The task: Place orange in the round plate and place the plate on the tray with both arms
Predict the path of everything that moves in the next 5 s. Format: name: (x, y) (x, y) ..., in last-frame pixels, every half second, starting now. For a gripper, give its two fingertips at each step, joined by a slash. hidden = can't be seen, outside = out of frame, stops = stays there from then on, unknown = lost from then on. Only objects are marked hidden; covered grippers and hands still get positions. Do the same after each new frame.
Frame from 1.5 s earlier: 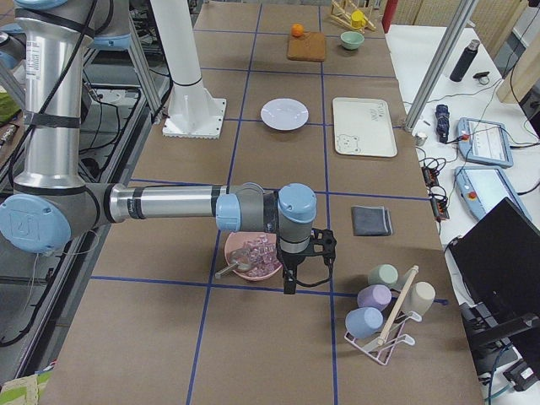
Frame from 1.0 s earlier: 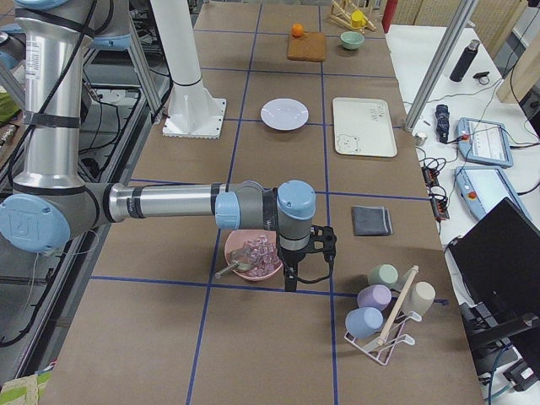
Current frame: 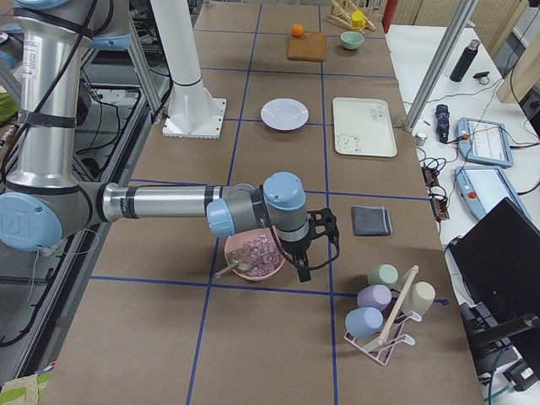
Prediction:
orange: (297, 30) (297, 30) (297, 30) (297, 30) (297, 30) (297, 30) (297, 30) (297, 30) (297, 30) (298, 33) (305, 45)
robot's left gripper: outside outside outside outside (309, 3)/(303, 8) (301, 15)/(297, 20) (300, 20)/(295, 26) (300, 25)/(295, 32) (300, 29)/(295, 35) (300, 32)/(296, 37) (308, 31)/(303, 35)
robot's right gripper: (301, 249)/(309, 277) (329, 227)/(330, 256) (316, 224)/(327, 251) (321, 198)/(331, 225) (319, 176)/(324, 202) (315, 174)/(317, 197) (311, 175)/(313, 197) stops

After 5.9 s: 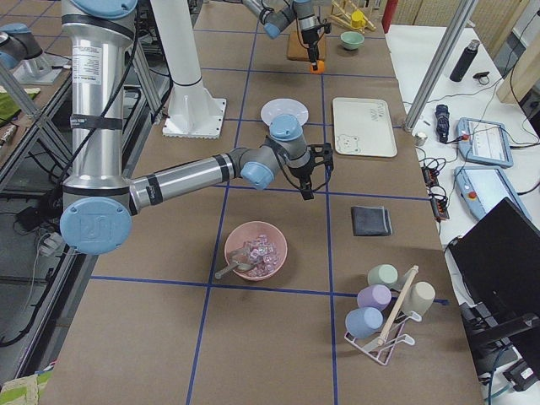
orange: (317, 67) (303, 85) (289, 103) hidden hidden hidden hidden (283, 117) stops
robot's left gripper: (319, 68)/(317, 72) (304, 94)/(302, 100) (285, 111)/(284, 118) (287, 111)/(285, 120) (298, 91)/(296, 101) (318, 52)/(313, 63) (325, 12)/(318, 22) outside outside outside outside
robot's right gripper: (309, 176)/(311, 198) (309, 174)/(311, 196) (309, 173)/(311, 195) (309, 172)/(312, 194) (312, 161)/(314, 183) (315, 133)/(315, 155) (310, 105)/(305, 125) (296, 100)/(289, 120) (272, 104)/(264, 123) (265, 112)/(256, 128) (272, 116)/(265, 130)

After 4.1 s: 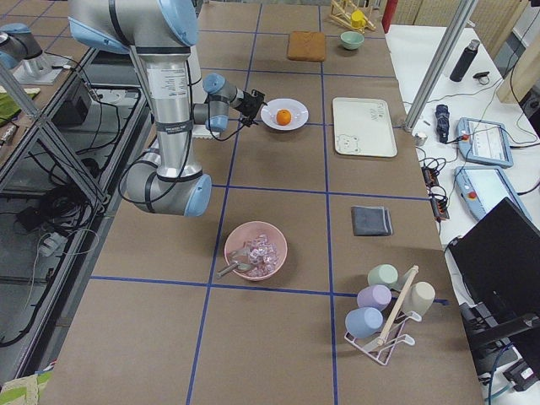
orange: (283, 117) (283, 117) (283, 117) (283, 117) (283, 117) (290, 110) (300, 100) (310, 90) (328, 93) (351, 105) (373, 117)
round white plate: (284, 114) (284, 114) (284, 114) (284, 114) (284, 114) (290, 108) (299, 99) (307, 90) (324, 93) (347, 105) (368, 116)
robot's right gripper: (267, 107)/(258, 124) (266, 114)/(258, 129) (273, 116)/(266, 130) (275, 120)/(269, 131) (276, 120)/(270, 130) (277, 122)/(274, 126) (283, 111)/(283, 112) (294, 97)/(293, 98) (316, 97)/(315, 98) (347, 107)/(346, 108) (355, 112)/(354, 114)

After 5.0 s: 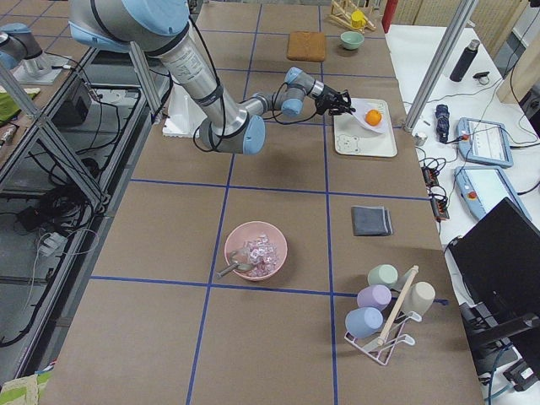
robot's right gripper: (355, 112)/(354, 114) (351, 109)/(346, 115) (330, 113)/(322, 130) (323, 121)/(319, 134) (331, 139)/(336, 153) (339, 188)/(351, 208) (313, 238)/(326, 265) (287, 262)/(294, 292) (275, 280)/(281, 311) (276, 280)/(283, 311) (286, 265)/(287, 296)

